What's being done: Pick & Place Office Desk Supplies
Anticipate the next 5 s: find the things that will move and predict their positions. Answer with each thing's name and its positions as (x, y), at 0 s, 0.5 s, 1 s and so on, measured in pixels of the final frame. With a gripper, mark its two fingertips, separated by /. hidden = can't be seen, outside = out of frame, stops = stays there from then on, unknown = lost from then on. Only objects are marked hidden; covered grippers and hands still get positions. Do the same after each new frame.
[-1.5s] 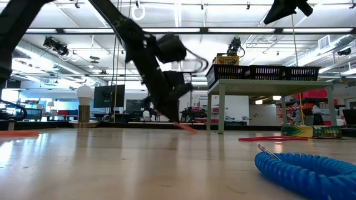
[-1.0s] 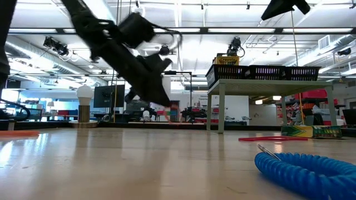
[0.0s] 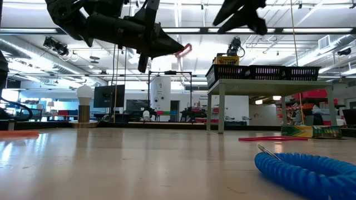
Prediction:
orange-red rubber band bundle: (184, 51) (202, 46) (220, 40) (238, 34) (257, 43) hidden hidden hidden hidden hidden hidden
robot's left gripper: (183, 49)/(183, 49) (184, 44)/(184, 44) (183, 47)/(184, 45) (174, 43)/(177, 36) (174, 46)/(176, 38) (173, 46)/(176, 38) (173, 47)/(176, 40) (171, 54)/(173, 50) (167, 60)/(167, 60) stops
robot's right gripper: (215, 25)/(220, 33) (184, 45)/(191, 54) (195, 45)/(196, 46) (237, 30)/(237, 30) (257, 51)/(257, 51) (253, 75)/(254, 75) (254, 62)/(261, 63) (258, 35)/(260, 38) (269, 42)/(268, 44) (289, 99)/(280, 100) (283, 140)/(276, 138)

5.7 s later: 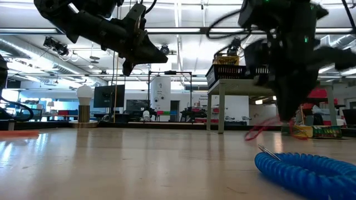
long red rubber bands: (275, 128) (273, 45) (260, 26) (259, 56) hidden hidden hidden hidden hidden hidden hidden
robot's left gripper: (167, 61)/(167, 60) (167, 61)/(167, 60) (167, 62)/(167, 61) (167, 62)/(167, 61) (167, 62)/(167, 61) (159, 75)/(160, 74) (155, 64)/(155, 64) (138, 57)/(138, 56) (139, 50)/(139, 49) (137, 64)/(137, 63) (136, 67)/(136, 66)
robot's right gripper: (285, 125)/(284, 125) (273, 34)/(273, 34) (252, 4)/(252, 4) (255, 58)/(255, 58) (257, 72)/(261, 73) (248, 51)/(251, 54) (254, 22)/(254, 23) outside outside/(201, 6) (239, 20)/(233, 57) (318, 131)/(300, 144)

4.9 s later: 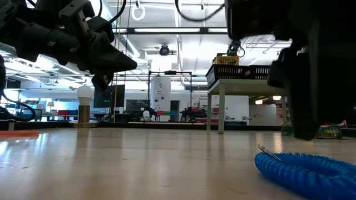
blue coil keychain: (311, 174) (311, 174) (314, 173) (278, 147) (263, 145) (248, 144) (245, 144) (244, 143) (244, 143) (230, 140) (230, 140)
robot's left gripper: (136, 67)/(136, 66) (136, 67)/(136, 66) (135, 69)/(135, 68) (135, 70)/(135, 70) (135, 71)/(135, 71) (134, 74)/(134, 74) stops
robot's right gripper: (322, 125)/(300, 140) (299, 136)/(291, 144) (309, 166)/(303, 169) (275, 138)/(275, 138) (239, 115)/(243, 118) (249, 126)/(238, 125) (256, 135)/(241, 133) (257, 155)/(251, 152) (229, 147)/(235, 148) (240, 131)/(241, 131) (227, 128)/(220, 127)

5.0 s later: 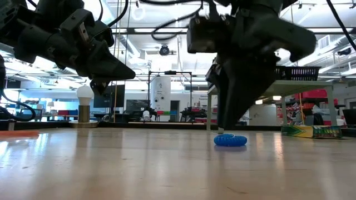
blue coil keychain: (230, 140) (234, 141) (236, 74) (273, 46) (293, 61) hidden hidden hidden hidden hidden hidden
robot's right gripper: (227, 128)/(220, 127) (238, 149)/(234, 147) (230, 74)/(230, 75) (268, 42)/(269, 43) (281, 64)/(282, 63) (276, 65)/(285, 64) (286, 51)/(287, 52) (293, 86)/(294, 87) (311, 113)/(325, 114) (313, 132)/(334, 135) (326, 132)/(327, 132)

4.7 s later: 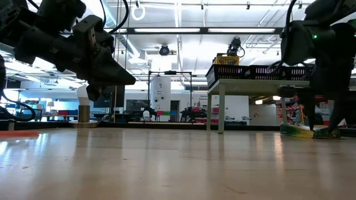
yellow and green crayon box: (310, 131) (297, 132) (276, 133) (271, 133) (266, 133) (263, 133) (257, 133) (243, 104) (228, 56) (226, 41) (231, 51)
robot's left gripper: (134, 83)/(135, 82) (134, 83)/(135, 82) (134, 84)/(134, 83) (134, 84)/(134, 84) (134, 84)/(134, 84) (136, 86)/(136, 85) (155, 85)/(156, 83) (160, 89)/(161, 85) stops
robot's right gripper: (313, 132)/(331, 134) (324, 129)/(324, 129) (314, 119)/(316, 120) (295, 126)/(309, 132) (286, 132)/(294, 137) (281, 130)/(287, 134) (275, 133)/(278, 135) (260, 101)/(260, 101) (238, 42)/(238, 42) (232, 26)/(232, 26) (234, 38)/(233, 38)

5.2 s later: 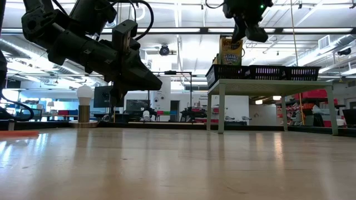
yellow and green crayon box: (231, 55) (227, 62) stops
robot's left gripper: (160, 89)/(161, 85) (160, 89)/(161, 86) (160, 89)/(161, 86) (160, 89)/(161, 86) (160, 89)/(161, 86) (160, 89)/(161, 86) (160, 89)/(161, 86) (159, 86)/(159, 83) (123, 93)/(123, 93) (51, 104)/(51, 103) (9, 134)/(5, 134)
robot's right gripper: (233, 42)/(233, 42) (231, 47)/(230, 45) (231, 45)/(230, 41) (228, 39)/(229, 40) (235, 51)/(236, 52) (231, 50)/(231, 50) (233, 52)/(235, 52) (238, 47)/(241, 48) (239, 28)/(239, 29) (232, 22)/(232, 23) (231, 22)/(232, 22)

